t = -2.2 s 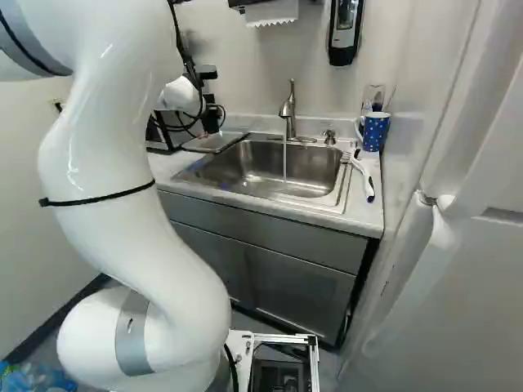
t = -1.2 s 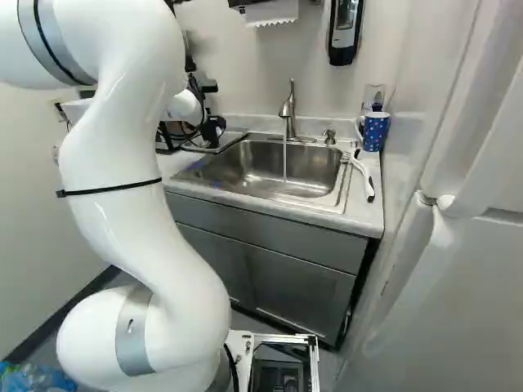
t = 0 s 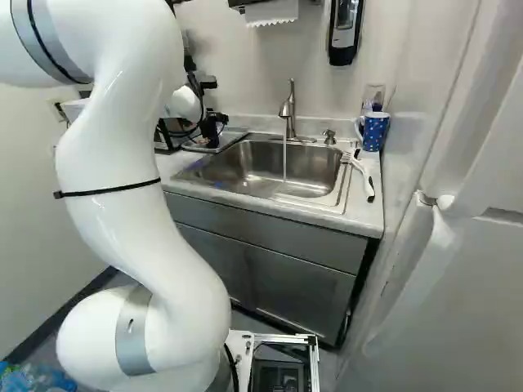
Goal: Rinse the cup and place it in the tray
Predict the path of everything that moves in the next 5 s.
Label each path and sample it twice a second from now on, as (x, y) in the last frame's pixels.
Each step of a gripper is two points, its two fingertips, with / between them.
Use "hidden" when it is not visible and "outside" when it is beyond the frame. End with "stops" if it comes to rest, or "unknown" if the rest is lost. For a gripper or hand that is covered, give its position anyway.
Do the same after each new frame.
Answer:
black robot gripper: (197, 118)/(228, 121) (194, 109)/(227, 112) (192, 100)/(225, 103) (193, 91)/(227, 94) (199, 83)/(234, 87) (209, 79)/(244, 82) (221, 79)/(256, 82) (232, 77)/(268, 81) (244, 74)/(279, 77) (253, 66)/(287, 68) (257, 64)/(291, 66)

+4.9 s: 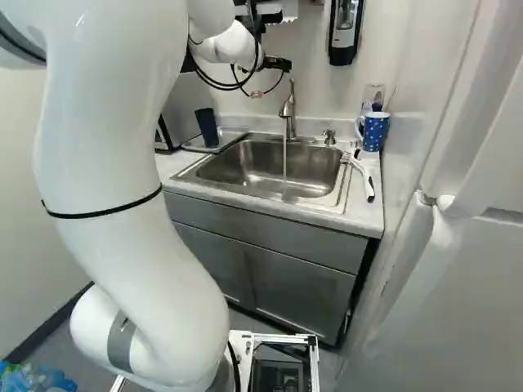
black robot gripper: (256, 64)/(290, 66) (260, 64)/(293, 67) (261, 66)/(294, 69) (261, 69)/(295, 72) (260, 72)/(295, 75) (260, 74)/(294, 77) (259, 80)/(294, 82) (255, 90)/(292, 90) (253, 94)/(290, 93) (250, 95)/(287, 95) (245, 96)/(282, 97)

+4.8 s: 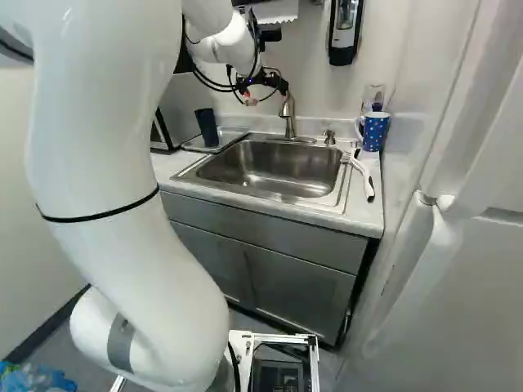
black robot gripper: (247, 96)/(284, 96) (241, 96)/(279, 97) (236, 99)/(275, 100) (232, 102)/(272, 104) (230, 107)/(271, 109) (235, 112)/(279, 117) (239, 118)/(286, 124) stops

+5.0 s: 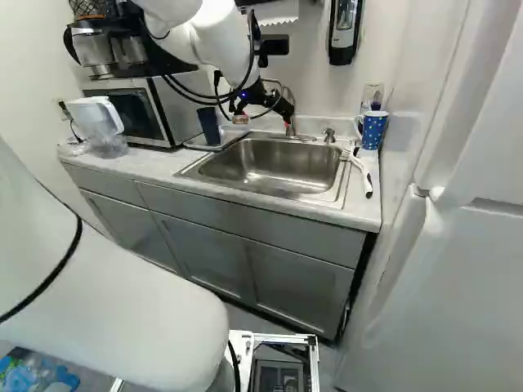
dark blue cup: (209, 126) (213, 122) (218, 118) (221, 116) (226, 114) (227, 112) stops
black robot gripper: (241, 118)/(287, 126) (241, 118)/(287, 126) (241, 118)/(287, 126) (241, 118)/(287, 126) (241, 118)/(287, 126) (241, 118)/(287, 126) (241, 118)/(287, 126) (241, 118)/(287, 126) (241, 120)/(286, 128) (239, 128)/(284, 135) (236, 137)/(281, 144)

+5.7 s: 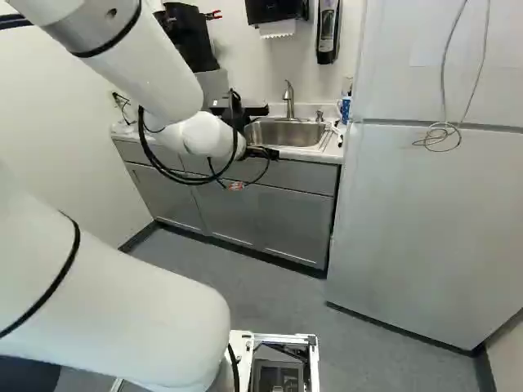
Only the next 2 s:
black robot gripper: (231, 151)/(276, 158) (226, 166)/(271, 170) (221, 178)/(266, 180) (218, 185)/(263, 187) (217, 189)/(261, 190)

